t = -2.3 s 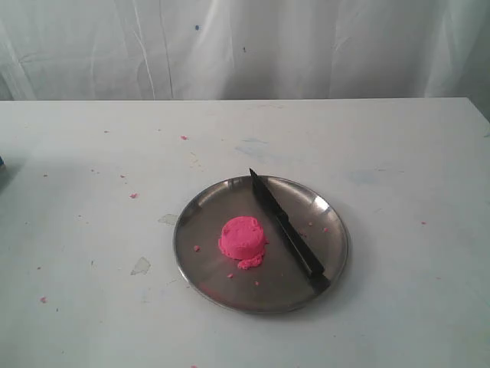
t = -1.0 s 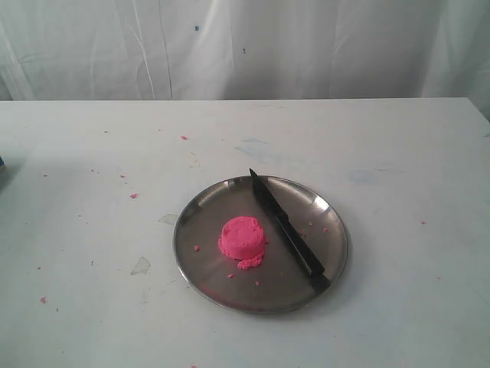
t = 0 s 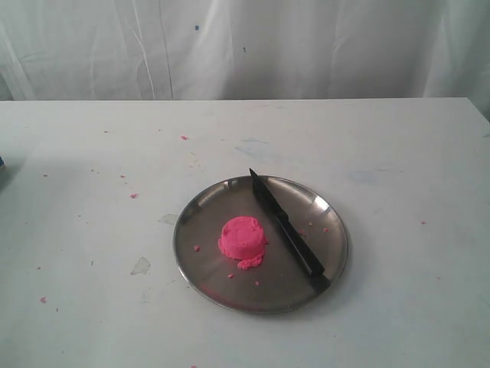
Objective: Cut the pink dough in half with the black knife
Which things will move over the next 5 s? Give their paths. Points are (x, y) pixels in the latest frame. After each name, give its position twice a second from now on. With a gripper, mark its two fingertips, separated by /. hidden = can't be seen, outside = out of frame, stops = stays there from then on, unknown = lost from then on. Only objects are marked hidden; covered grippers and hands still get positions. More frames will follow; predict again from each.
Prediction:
black knife: (286, 225) (286, 225) (286, 225) (286, 225) (286, 225) (286, 225) (280, 225) (298, 233) (307, 241) (312, 250) (315, 257)
right gripper: outside (375, 212)/(394, 202) (303, 212)/(326, 201) (290, 232)/(316, 220) (292, 247)/(318, 235) (294, 251)/(317, 241) (295, 252)/(308, 245) (315, 254)/(324, 248) (321, 259)/(331, 252) (323, 264)/(333, 256) (325, 270)/(337, 261)

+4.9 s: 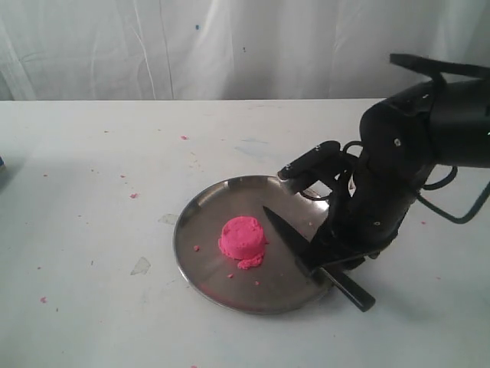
black knife: (315, 257) (315, 257) (315, 257) (315, 257) (311, 260) (313, 259) (335, 238) (320, 249) stops
right gripper: (325, 268)/(335, 259) (325, 277)/(345, 266) (325, 286)/(354, 274) (326, 283)/(349, 272) (329, 283)/(341, 274) (333, 282)/(342, 275) (350, 263)/(359, 257) (340, 281)/(349, 275) (340, 281)/(350, 275) (341, 278)/(352, 270) (347, 266)/(351, 256)

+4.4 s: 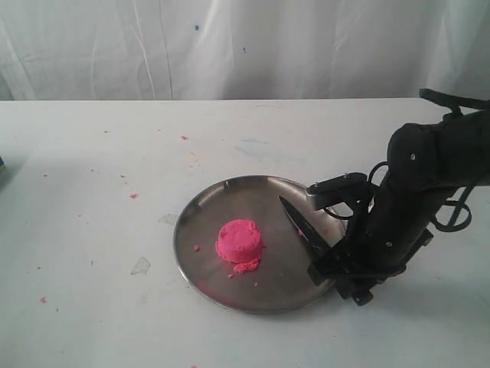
black knife: (322, 250) (322, 249) (322, 248) (322, 248) (322, 248) (322, 248) (321, 248) (319, 248) (321, 248) (325, 244) (321, 237)
right gripper: (339, 281)/(352, 273) (346, 268)/(351, 259) (353, 256)/(350, 245) (351, 270)/(347, 258) (350, 281)/(345, 268) (349, 281)/(344, 268) (347, 283)/(342, 269) (344, 284)/(338, 271) (342, 286)/(337, 273) (339, 287)/(335, 274) (340, 271)/(336, 259)

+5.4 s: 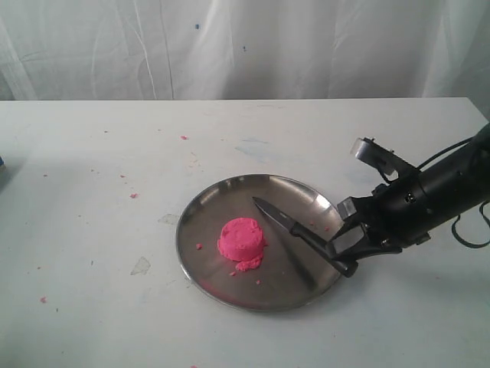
black knife: (303, 234) (295, 244) (288, 251) (283, 251) (316, 231) (323, 232) (329, 227) (324, 223) (311, 227) (308, 246) (310, 253)
right gripper: (333, 259)/(327, 245) (325, 275)/(323, 262) (318, 285)/(317, 273) (312, 285)/(311, 273) (340, 262)/(345, 254) (347, 265)/(354, 258) (350, 268)/(358, 261) (345, 247)/(352, 241) (334, 243)/(339, 237) (334, 276)/(342, 267) (334, 290)/(345, 278)

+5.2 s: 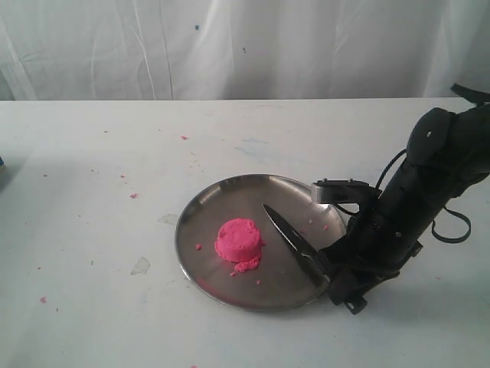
black knife: (311, 256) (309, 248) (305, 228) (311, 212) (315, 141) (316, 153) (309, 176) (284, 215) (273, 240) (274, 248) (274, 252)
right gripper: (334, 296)/(346, 282) (333, 282)/(344, 269) (330, 247)/(338, 236) (337, 228)/(345, 221) (346, 163)/(352, 156) (347, 179)/(354, 171) (340, 202)/(347, 194) (315, 237)/(322, 229) (306, 261)/(312, 253) (307, 268)/(313, 260) (306, 273)/(312, 266)
left gripper: outside outside outside outside outside outside (183, 226)/(184, 219) (205, 207)/(206, 200) (204, 202)/(205, 195) (208, 206)/(208, 199) (210, 206)/(210, 199)

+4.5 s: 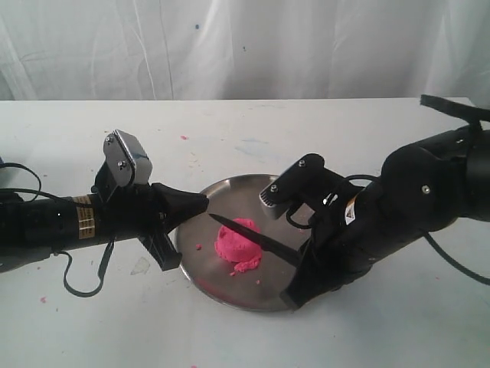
black knife: (274, 248) (274, 252) (273, 255) (273, 255) (273, 255) (273, 255) (273, 256) (272, 258) stops
right gripper: (307, 268)/(313, 260) (306, 273)/(312, 265) (305, 277)/(311, 269) (305, 278)/(311, 270) (305, 278)/(311, 270) (305, 278)/(311, 270) (304, 279)/(310, 271) (303, 281)/(309, 273) stops
left gripper: (207, 206)/(207, 199) (210, 206)/(210, 199) (213, 206)/(213, 200) (217, 197)/(217, 191) (220, 182)/(220, 176) (220, 202)/(220, 196) (220, 207)/(220, 201) (219, 207)/(220, 201) (219, 207)/(220, 201) (218, 210)/(219, 204) (217, 213)/(218, 206)

